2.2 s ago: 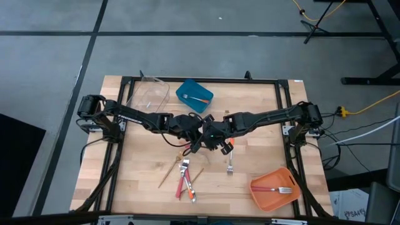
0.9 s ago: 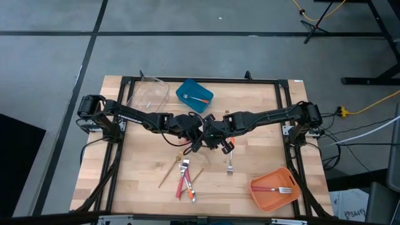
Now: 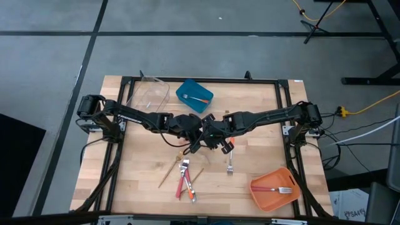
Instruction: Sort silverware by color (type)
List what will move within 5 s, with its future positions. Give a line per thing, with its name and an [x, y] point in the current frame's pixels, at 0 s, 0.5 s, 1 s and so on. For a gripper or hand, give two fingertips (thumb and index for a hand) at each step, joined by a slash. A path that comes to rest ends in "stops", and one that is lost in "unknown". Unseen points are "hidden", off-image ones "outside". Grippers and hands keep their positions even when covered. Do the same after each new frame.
robot's left gripper: [206, 137]/[207, 138] [206, 139]/[206, 141] [203, 139]/[203, 141] [201, 145]/[201, 147] [203, 145]/[203, 147] [203, 145]/[203, 146] [203, 145]/[203, 147] [204, 144]/[205, 148] [200, 141]/[202, 145] [183, 127]/[184, 131] [182, 125]/[183, 129]
robot's right gripper: [210, 137]/[210, 137] [212, 140]/[212, 140] [210, 141]/[210, 141] [212, 145]/[212, 145] [212, 144]/[212, 144] [212, 145]/[210, 140] [213, 144]/[211, 139] [213, 144]/[210, 139] [210, 146]/[208, 141] [202, 148]/[200, 142] [201, 150]/[199, 145]

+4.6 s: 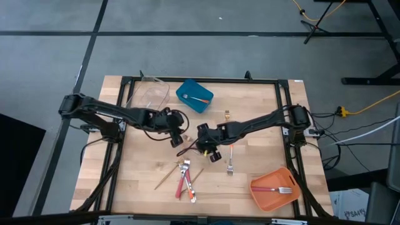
pink-handled fork: [204, 149] [203, 149] [203, 149] [207, 146] [221, 145] [248, 162] [267, 177] [274, 181] [273, 184] [272, 186] [271, 187]
robot's left gripper: [182, 126]/[184, 130] [182, 125]/[183, 129] [182, 125]/[183, 129] [182, 125]/[183, 129] [182, 124]/[184, 128] [182, 124]/[184, 128] [182, 124]/[184, 128] [182, 124]/[184, 128] [182, 124]/[184, 128] [183, 127]/[184, 131] [182, 138]/[183, 142]
robot's right gripper: [201, 148]/[199, 143] [201, 149]/[199, 144] [201, 148]/[200, 145] [202, 146]/[202, 146] [221, 143]/[221, 143] [250, 163]/[250, 163] [266, 179]/[266, 178] [272, 183]/[272, 183] [273, 184]/[272, 183] stops

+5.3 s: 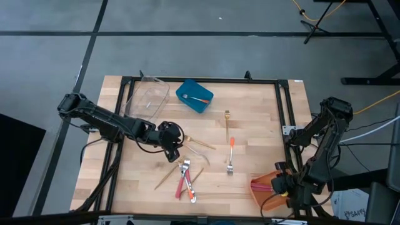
robot's right gripper: [276, 189]/[275, 185] [272, 180]/[271, 175] [256, 152]/[257, 147] [244, 119]/[246, 115] [236, 96]/[239, 93] [232, 91]/[236, 89] [232, 101]/[235, 98] [233, 114]/[235, 111] [235, 141]/[234, 136] [236, 157]/[232, 154] [233, 156]/[230, 154]

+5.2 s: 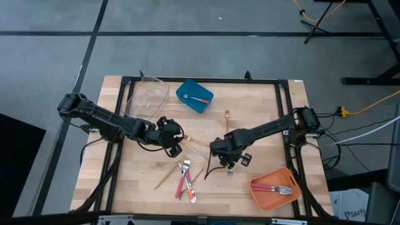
orange-handled fork: [231, 156] [231, 156] [231, 156] [230, 156] hidden hidden hidden [206, 86] [202, 94] stops
robot's right gripper: [231, 158]/[227, 155] [232, 158]/[229, 156] [232, 158]/[229, 156] [231, 158]/[230, 158] [229, 158]/[229, 158] [219, 138]/[219, 138] [209, 107]/[209, 107] [197, 87]/[197, 87] [194, 93]/[194, 93] stops

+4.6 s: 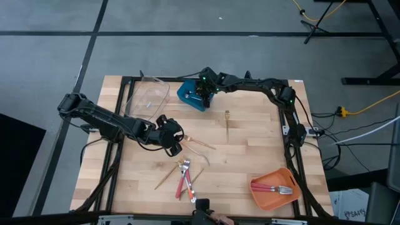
human hand: [211, 218]/[212, 213] [211, 218]/[212, 213] [212, 217]/[212, 212] [212, 217]/[212, 212] [223, 223]/[223, 216] outside outside outside outside outside outside
robot's left gripper: [181, 131]/[183, 135] [181, 131]/[183, 135] [181, 131]/[183, 135] [182, 132]/[184, 136] [181, 147]/[182, 151] [175, 161]/[177, 165] [174, 167]/[176, 171] [173, 167]/[175, 171] [173, 167]/[176, 171] [174, 166]/[176, 169] [174, 167]/[174, 167]
robot's right gripper: [197, 94]/[197, 94] [197, 94]/[197, 94] [196, 97]/[197, 95] [197, 97]/[197, 94] [204, 89]/[204, 85] [219, 92]/[220, 89] [224, 96]/[224, 93] stops

